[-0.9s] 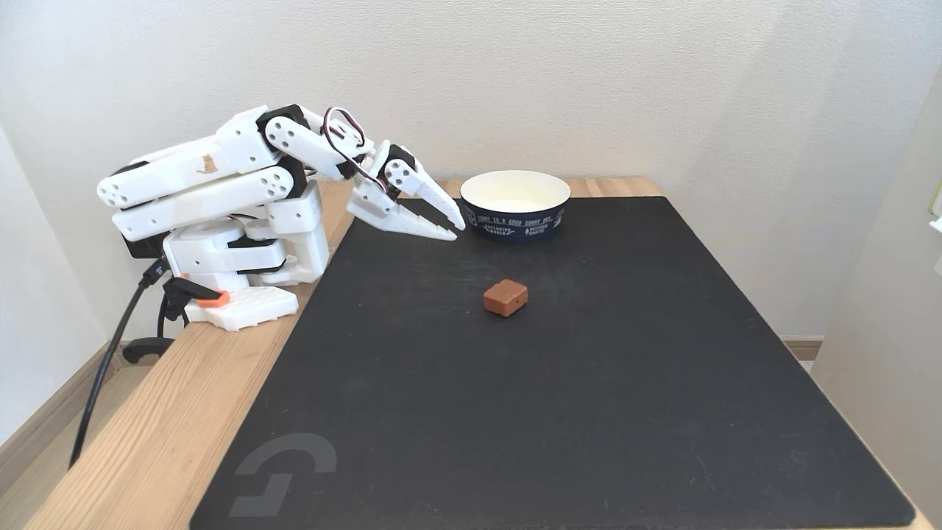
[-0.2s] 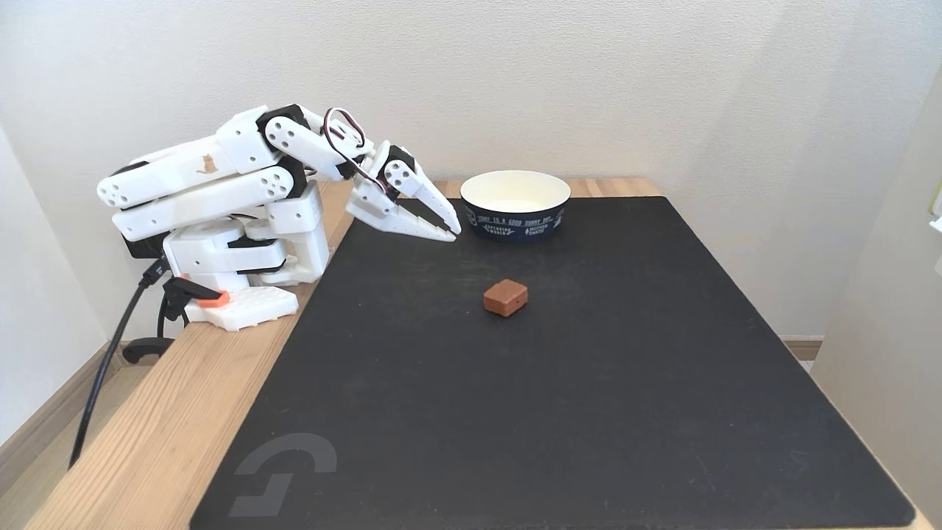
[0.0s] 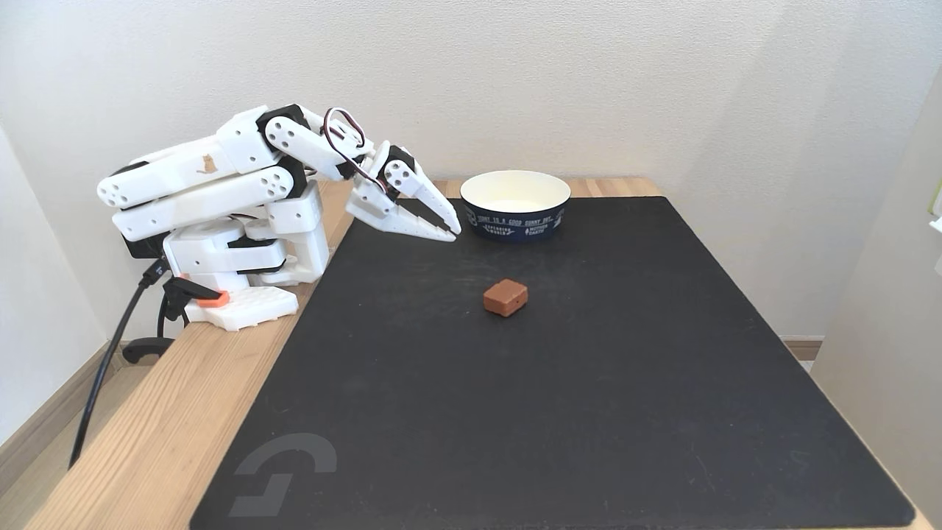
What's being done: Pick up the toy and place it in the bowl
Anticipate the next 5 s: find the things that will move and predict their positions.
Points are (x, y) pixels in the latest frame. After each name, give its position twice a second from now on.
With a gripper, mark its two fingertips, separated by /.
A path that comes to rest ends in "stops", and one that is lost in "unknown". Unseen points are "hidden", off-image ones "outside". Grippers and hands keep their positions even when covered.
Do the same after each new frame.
brown toy block: (505, 297) (505, 297) (505, 297) (505, 297) (505, 297) (505, 297) (504, 297) (515, 261) (530, 192) (529, 190) (509, 208)
white robot gripper: (455, 239)/(459, 233) (455, 239)/(459, 233) (453, 239)/(490, 183) (456, 250)/(513, 224) (463, 266)/(527, 261) (472, 286)/(533, 296) (481, 299)/(530, 315) (500, 266)/(533, 273) (519, 203)/(551, 196) (518, 186)/(549, 156) (500, 186)/(509, 176)

